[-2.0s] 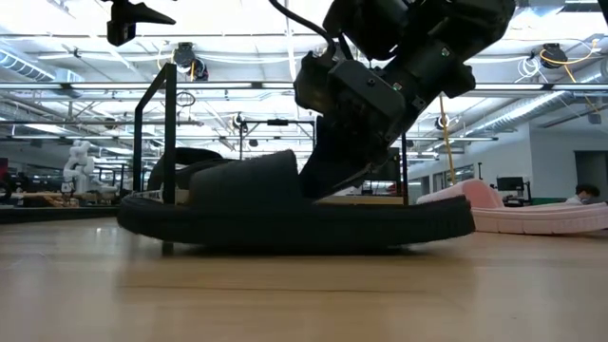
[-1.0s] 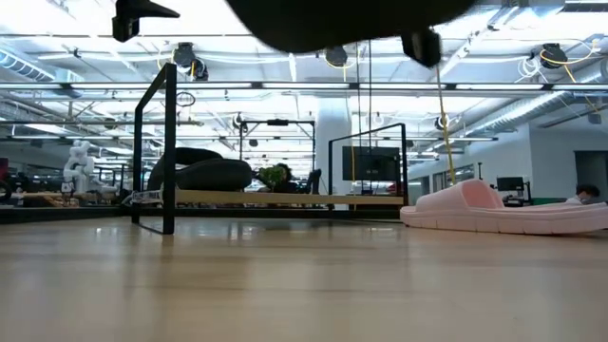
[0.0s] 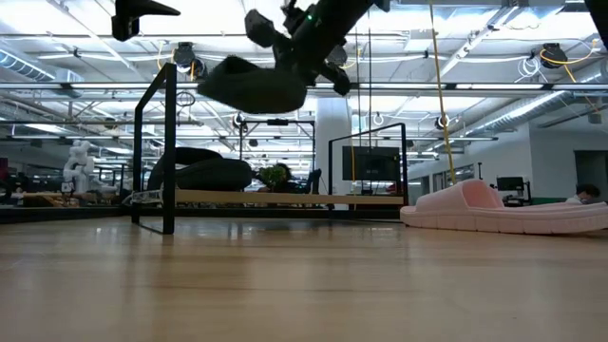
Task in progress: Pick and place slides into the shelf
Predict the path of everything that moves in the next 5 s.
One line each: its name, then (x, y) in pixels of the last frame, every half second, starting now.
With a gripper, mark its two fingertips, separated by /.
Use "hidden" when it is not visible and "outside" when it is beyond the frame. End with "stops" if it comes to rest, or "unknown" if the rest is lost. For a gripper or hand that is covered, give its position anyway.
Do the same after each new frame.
black slide sandal: (253, 86) (262, 124) (265, 143) (261, 152) (261, 156) (261, 161) (262, 166) (262, 166) (260, 166) stops
robot's right gripper: (270, 95)/(270, 95) (279, 126)/(279, 126) (278, 145)/(279, 145) (276, 153)/(276, 153) (273, 165)/(273, 165) (269, 167)/(269, 167) (270, 168)/(270, 168) (273, 169)/(273, 169) (269, 168)/(269, 168) stops

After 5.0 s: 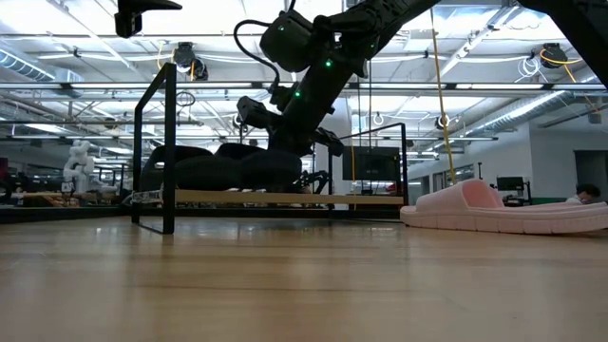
black slide sandal: (192, 170) (192, 170) (192, 170) (190, 170) (188, 170) (177, 169) stops
robot's right gripper: (267, 169)/(269, 170) (260, 166)/(271, 169) (261, 166)/(272, 169) (257, 164)/(269, 168) (255, 149)/(266, 154) (251, 155)/(262, 161) (248, 155)/(259, 161) (249, 157)/(260, 164) (248, 157)/(260, 165) (243, 150)/(260, 164) (262, 143)/(278, 154)

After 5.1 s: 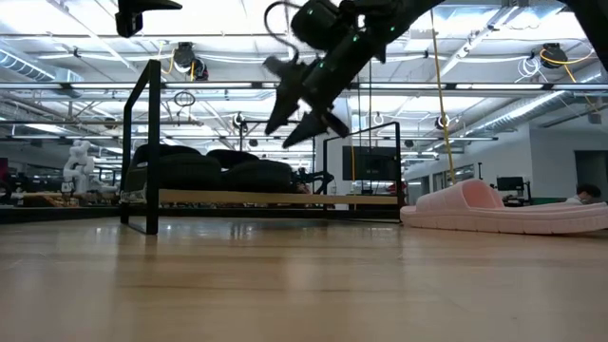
pink slide sandal: (503, 212) (503, 212) (503, 212) (503, 212) (503, 212) (503, 212) (503, 212) (503, 212) (501, 211) (488, 208) (448, 156)
robot's right gripper: (266, 135)/(282, 147) (308, 45)/(317, 63) (465, 85)/(464, 85) (498, 164)/(500, 158) (488, 169)/(496, 171) (480, 169)/(503, 182) (457, 171)/(477, 190) (456, 172)/(472, 186) (459, 175)/(469, 184) (454, 175)/(454, 175) (424, 123)/(424, 123)

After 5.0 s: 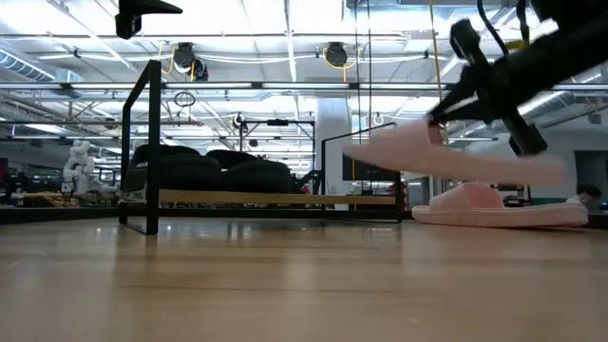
black slide sandal: (174, 169) (174, 169) (174, 169) (174, 169) (174, 169) (174, 169) (174, 169) (174, 169) (170, 169) (166, 168) (161, 168)
pink slide sandal: (448, 156) (385, 81) (311, 96) (303, 126) (293, 143) (295, 145) (293, 159) (296, 163) (292, 169) (289, 173) (287, 173)
robot's right gripper: (424, 123)/(424, 123) (375, 55)/(375, 55) (307, 72)/(307, 72) (298, 102)/(298, 102) (292, 120)/(292, 120) (291, 120)/(291, 120) (287, 134)/(287, 134) (289, 139)/(289, 139) (277, 146)/(277, 146) (277, 150)/(278, 151) (274, 151)/(275, 152)

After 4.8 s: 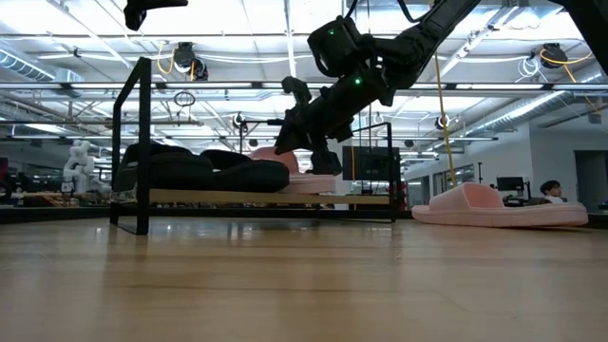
robot's right gripper: (275, 151)/(275, 152) (273, 150)/(273, 150) (271, 150)/(272, 151) (270, 149)/(271, 151) (270, 148)/(270, 149) (270, 150)/(271, 151) (285, 149)/(286, 151) (287, 148)/(287, 149) (285, 143)/(285, 145) stops

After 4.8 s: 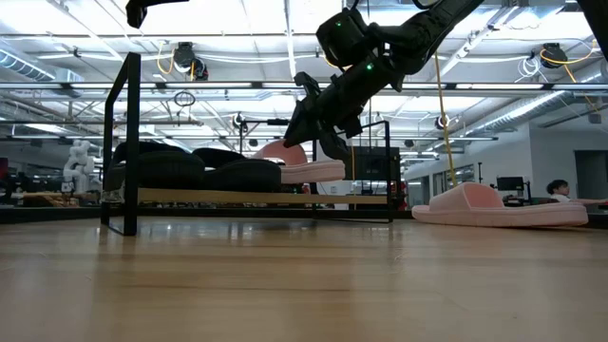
robot's right gripper: (285, 143)/(285, 144) (283, 146)/(283, 147) (276, 150)/(276, 151) (277, 153)/(278, 154) (276, 156)/(276, 157) (276, 155)/(277, 157) (276, 153)/(277, 160) (274, 152)/(276, 160) (271, 150)/(273, 158) (265, 145)/(268, 154) (312, 76)/(317, 86)

